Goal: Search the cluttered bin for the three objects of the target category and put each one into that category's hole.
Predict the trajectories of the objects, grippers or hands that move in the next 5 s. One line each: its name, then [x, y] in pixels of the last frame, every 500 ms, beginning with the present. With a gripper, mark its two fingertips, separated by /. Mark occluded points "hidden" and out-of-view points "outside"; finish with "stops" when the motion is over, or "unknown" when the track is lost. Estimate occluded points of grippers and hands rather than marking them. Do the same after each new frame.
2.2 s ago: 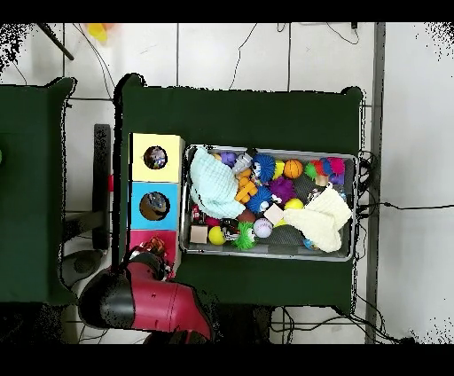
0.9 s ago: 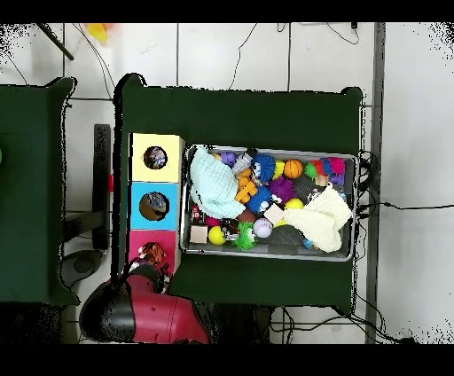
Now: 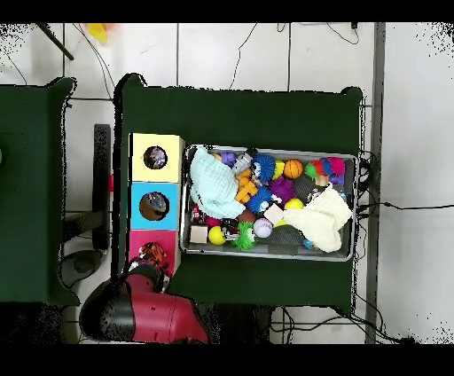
gripper: [156, 255]/[170, 261] [149, 261]/[163, 267] [156, 258]/[170, 264] [164, 260]/[164, 260] [162, 261]/[162, 261] [163, 259]/[163, 259] [165, 250]/[165, 250] [155, 246]/[165, 250] [155, 246]/[166, 251] [161, 248]/[161, 248] [157, 247]/[157, 247]

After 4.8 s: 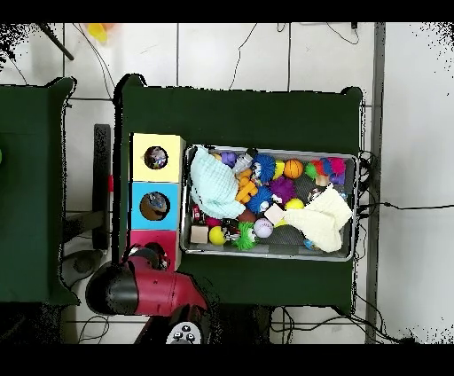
gripper: [160, 247]/[160, 247] [153, 251]/[153, 251] [166, 242]/[166, 242] [205, 237]/[205, 237] [221, 238]/[221, 238] [224, 239]/[224, 239] [237, 226]/[237, 226] [237, 221]/[237, 221] [245, 220]/[245, 220] [274, 219]/[274, 219] [274, 227]/[274, 227]

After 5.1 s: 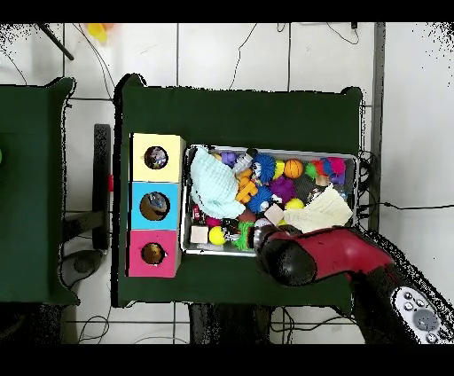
gripper: [263, 227]/[263, 227] [231, 222]/[231, 222] [235, 213]/[235, 213] [242, 209]/[242, 209] [245, 201]/[245, 201] [245, 194]/[245, 194] [240, 186]/[240, 186] [225, 184]/[225, 184] [212, 181]/[212, 181] [208, 179]/[208, 179] [219, 179]/[219, 179]

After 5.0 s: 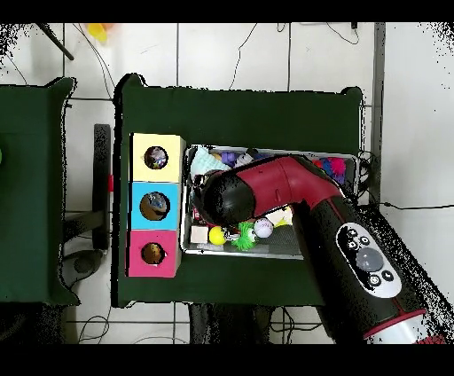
gripper: [219, 179]/[219, 179] [225, 186]/[225, 186] [225, 186]/[225, 186] [226, 183]/[226, 183] [215, 185]/[215, 185] [184, 198]/[198, 194] [191, 202]/[205, 199] [194, 205]/[208, 203] [203, 204]/[217, 203] [220, 200]/[234, 200] [219, 196]/[232, 196]

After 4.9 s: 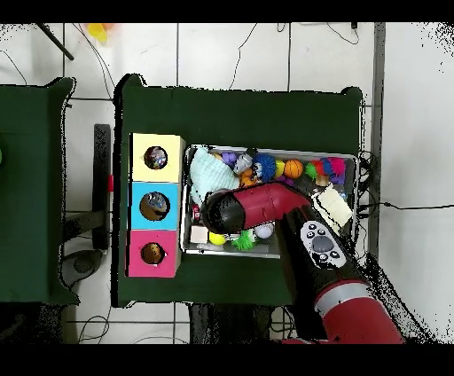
light blue cloth: [214, 186] [214, 184] [214, 184] [215, 183] [219, 182] [232, 181] [234, 181] [251, 185] [267, 191] stops
orange plastic toy: [246, 190] [243, 188] [243, 188] [243, 188] [243, 192] [235, 205] stops
gripper: [220, 197]/[233, 197] [213, 196]/[226, 196] [219, 197]/[219, 197] [220, 196]/[220, 196] [249, 190]/[249, 190] [264, 186]/[264, 186] [257, 186]/[257, 186] [280, 195]/[280, 195] [293, 199]/[293, 199] [286, 204]/[286, 204] [277, 209]/[292, 212]

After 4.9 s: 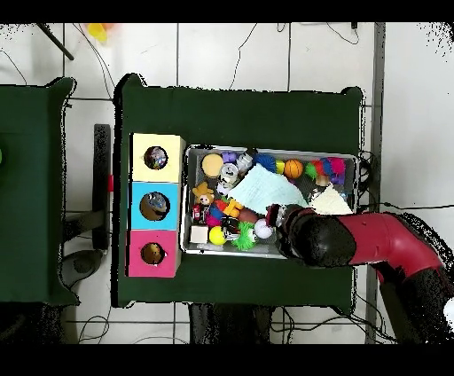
gripper: [281, 208]/[290, 209] [271, 211]/[285, 212] [236, 207]/[252, 206] [213, 210]/[228, 207] [216, 201]/[230, 199] [220, 198]/[234, 197] [211, 202]/[224, 201] [208, 208]/[221, 206] [207, 206]/[221, 205] [206, 206]/[220, 205] [206, 201]/[219, 200]

